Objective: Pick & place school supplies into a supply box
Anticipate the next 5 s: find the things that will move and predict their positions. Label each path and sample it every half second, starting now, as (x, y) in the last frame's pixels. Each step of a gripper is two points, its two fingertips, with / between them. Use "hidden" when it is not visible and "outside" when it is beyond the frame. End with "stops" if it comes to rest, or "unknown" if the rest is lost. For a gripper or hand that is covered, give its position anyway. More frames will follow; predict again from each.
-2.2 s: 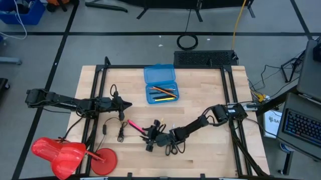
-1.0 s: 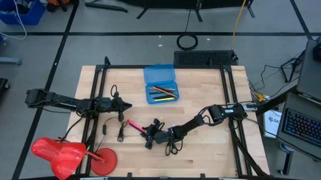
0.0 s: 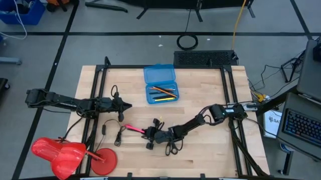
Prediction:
pink pen: (134, 129) (134, 127) (135, 124) (139, 120) (139, 125) (143, 126) stops
black pen: (135, 130) (136, 130) (137, 127) (142, 123) (142, 127) (146, 130) stops
robot's right gripper: (142, 132)/(142, 131) (141, 131)/(142, 130) (142, 128)/(143, 127) (146, 124)/(146, 123) (146, 128)/(146, 127) (149, 131)/(150, 129) (150, 129)/(150, 129) (150, 129)/(151, 127) (149, 129)/(149, 126) (148, 127)/(148, 127) (147, 127)/(147, 126)

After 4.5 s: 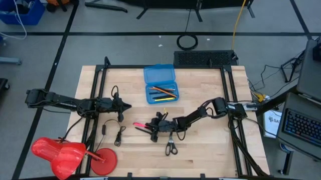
pink pen: (142, 125) (144, 124) (145, 123) (151, 109) (159, 94) (162, 89) stops
robot's right gripper: (148, 127)/(148, 127) (147, 127)/(147, 126) (146, 124)/(146, 124) (153, 114)/(153, 114) (160, 93)/(160, 93) (163, 89)/(163, 88) (162, 89)/(163, 87) (156, 95)/(158, 92) (153, 104)/(154, 100) (153, 104)/(154, 100) (153, 113)/(154, 109)

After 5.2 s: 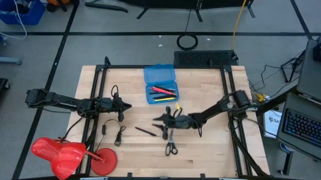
black pen: (145, 132) (145, 132) (145, 132) (145, 132) (145, 132) (145, 131) (144, 131) (146, 122) (155, 114) (162, 105) (163, 99)
robot's right gripper: (152, 124)/(153, 120) (145, 133)/(146, 129) (146, 133)/(147, 129) (146, 133)/(147, 129) (146, 132)/(147, 131) (146, 132)/(146, 131) (145, 131)/(145, 131) (147, 122)/(147, 121) (153, 107)/(154, 106) (159, 95)/(159, 94) (159, 92)/(160, 91)

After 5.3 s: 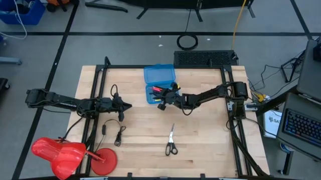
robot's right gripper: (159, 92)/(159, 90) (158, 94)/(159, 92) (156, 97)/(157, 95) (154, 102)/(154, 100) (153, 111)/(154, 109) (156, 119)/(157, 117) (162, 127)/(162, 125) (162, 129)/(163, 127) stops

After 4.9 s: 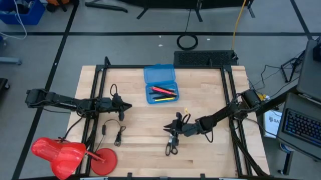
robot's right gripper: (163, 129)/(164, 127) (164, 131)/(164, 128) (166, 132)/(168, 126) (165, 136)/(166, 132) (169, 148)/(170, 145) (173, 152)/(176, 150) (176, 152)/(179, 150) (173, 152)/(176, 150) (175, 151)/(177, 148) (172, 152)/(175, 150) (179, 147)/(181, 146)

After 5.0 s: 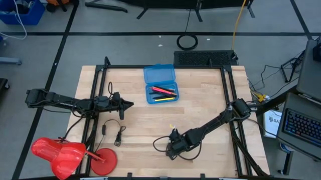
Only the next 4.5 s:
black-handled scissors: (172, 142) hidden hidden (178, 125) (175, 118) (170, 108) (165, 97) (163, 91) stops
robot's right gripper: (179, 147)/(181, 146) (182, 143)/(183, 142) (185, 140)/(185, 140) (185, 136)/(185, 136) (185, 124)/(185, 124) (182, 111)/(182, 111) (175, 97)/(175, 97) (171, 86)/(171, 86) (170, 87)/(170, 87) (173, 86)/(173, 86)

